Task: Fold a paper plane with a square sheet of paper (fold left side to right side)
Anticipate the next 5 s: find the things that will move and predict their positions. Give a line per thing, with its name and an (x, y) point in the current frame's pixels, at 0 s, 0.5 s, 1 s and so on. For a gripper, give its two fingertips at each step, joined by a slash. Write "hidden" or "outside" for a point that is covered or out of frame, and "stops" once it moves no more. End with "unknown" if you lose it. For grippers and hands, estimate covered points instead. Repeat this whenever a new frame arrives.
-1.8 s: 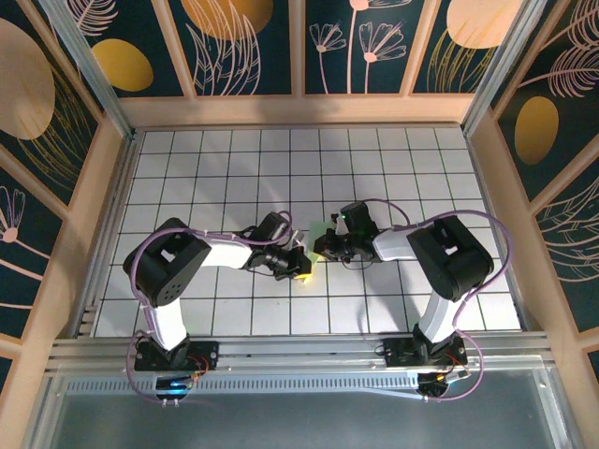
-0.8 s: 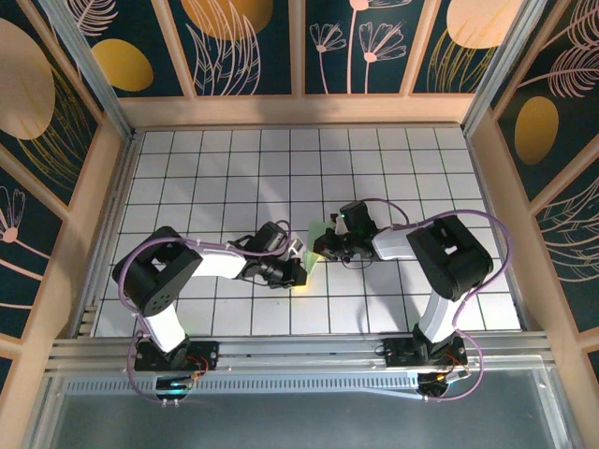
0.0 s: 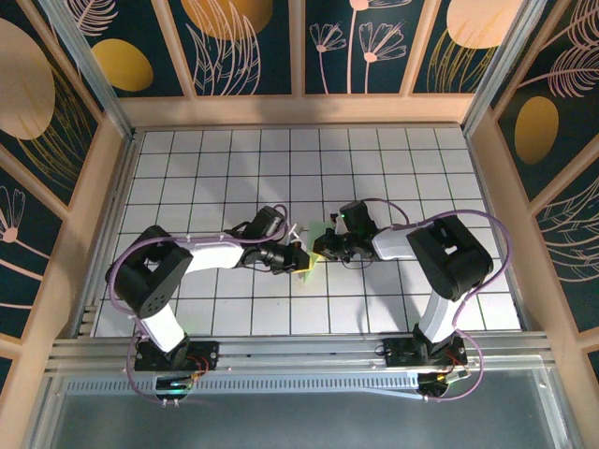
green paper plane: (316, 246) (316, 246) (316, 246) (316, 246) (316, 246) (316, 246) (316, 246) (319, 244) (320, 243) (321, 243) (328, 228)
robot's left gripper: (310, 267)/(310, 267) (308, 275)/(308, 275) (308, 275)/(308, 275) (317, 259)/(317, 259) (320, 257)/(320, 257) (318, 262)/(318, 262) (307, 281)/(307, 281) (302, 267)/(303, 267) (263, 236)/(270, 233) (251, 234)/(258, 231) (251, 232)/(259, 229)
robot's right gripper: (314, 252)/(314, 252) (314, 251)/(314, 251) (323, 237)/(323, 237) (323, 239)/(324, 239) (323, 239)/(324, 239) (324, 239)/(324, 239) (323, 240)/(323, 240) (322, 226)/(332, 230) (308, 226)/(329, 230) (314, 239)/(327, 240) (323, 236)/(324, 236)

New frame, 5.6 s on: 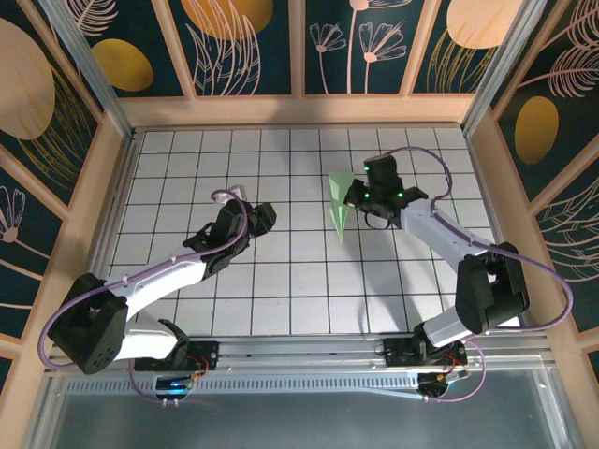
green paper plane: (341, 200) (316, 195) (317, 196) (317, 196) (317, 196) (317, 199) (316, 200) stops
robot's left gripper: (251, 215)/(268, 209) (240, 207)/(262, 198) (238, 207)/(262, 197) (239, 208)/(263, 198) (244, 209)/(268, 200) (256, 209)/(278, 198) (287, 191)/(304, 185) (299, 195)/(310, 192) (301, 199)/(302, 199) (302, 199)/(303, 199) (303, 196)/(306, 195)
robot's right gripper: (350, 197)/(350, 197) (326, 192)/(326, 192) (318, 189)/(318, 189) (320, 192)/(320, 192) (322, 196)/(322, 196) (322, 198)/(323, 198) (322, 200)/(323, 201) (322, 201)/(323, 201) (322, 201)/(325, 203) (322, 189)/(333, 193) (309, 205)/(323, 209)

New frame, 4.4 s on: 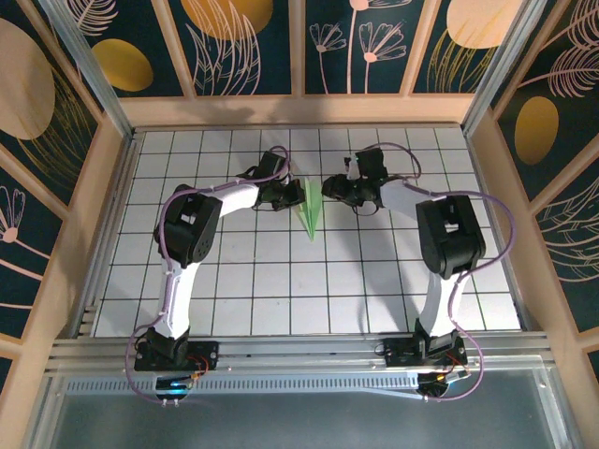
robot's left gripper: (302, 200)/(302, 200) (303, 196)/(306, 195) (303, 197)/(306, 196) (303, 197)/(306, 196) (303, 199)/(305, 198) (302, 202)/(304, 201) (301, 204)/(303, 203) (302, 203)/(304, 202) (302, 204)/(304, 202) (295, 199)/(301, 196) (270, 195)/(278, 191)
robot's right gripper: (323, 192)/(333, 196) (309, 204)/(322, 207) (305, 213)/(321, 217) (304, 216)/(319, 219) (311, 217)/(317, 218) (309, 217)/(313, 217) (310, 217)/(317, 218) (305, 219)/(315, 221) (310, 219)/(316, 220) (307, 220)/(311, 220) (309, 220)/(310, 220)

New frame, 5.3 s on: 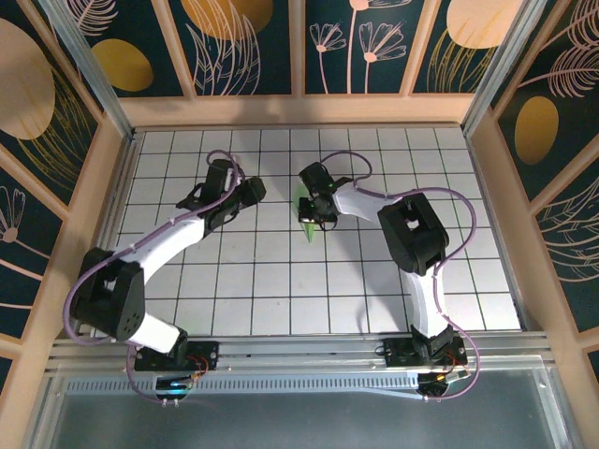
green paper plane: (307, 205) (317, 176) (328, 179) (328, 179) (326, 180) (325, 180) (326, 183) stops
robot's left gripper: (248, 191)/(259, 187) (213, 201)/(232, 196) (202, 207)/(229, 199) (205, 207)/(232, 200) (206, 208)/(233, 201) (207, 205)/(234, 198) (209, 206)/(237, 199) stops
robot's right gripper: (307, 219)/(308, 219) (316, 186)/(316, 186) (328, 188)/(328, 188) (328, 188)/(328, 188) (322, 188)/(332, 188) (322, 188)/(332, 188) (323, 189)/(333, 190) (323, 190)/(332, 191) (322, 193)/(327, 194) stops

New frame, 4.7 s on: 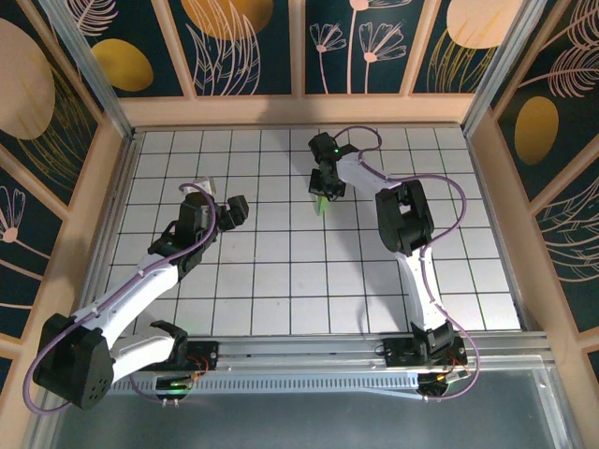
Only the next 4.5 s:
robot's left gripper: (211, 207)/(239, 200) (211, 207)/(239, 200) (212, 207)/(240, 200) (212, 207)/(240, 200) (212, 207)/(240, 200) (213, 207)/(241, 200) (192, 198)/(223, 187) (160, 208)/(191, 194) (155, 205)/(188, 196) (154, 211)/(187, 203)
robot's right gripper: (322, 194)/(323, 194) (323, 197)/(324, 197) (320, 199)/(325, 199) (319, 199)/(327, 199) (318, 200)/(329, 199) (317, 192)/(330, 191) (345, 171)/(376, 172) (411, 200)/(442, 214) (409, 204)/(441, 213) (411, 201)/(443, 209)

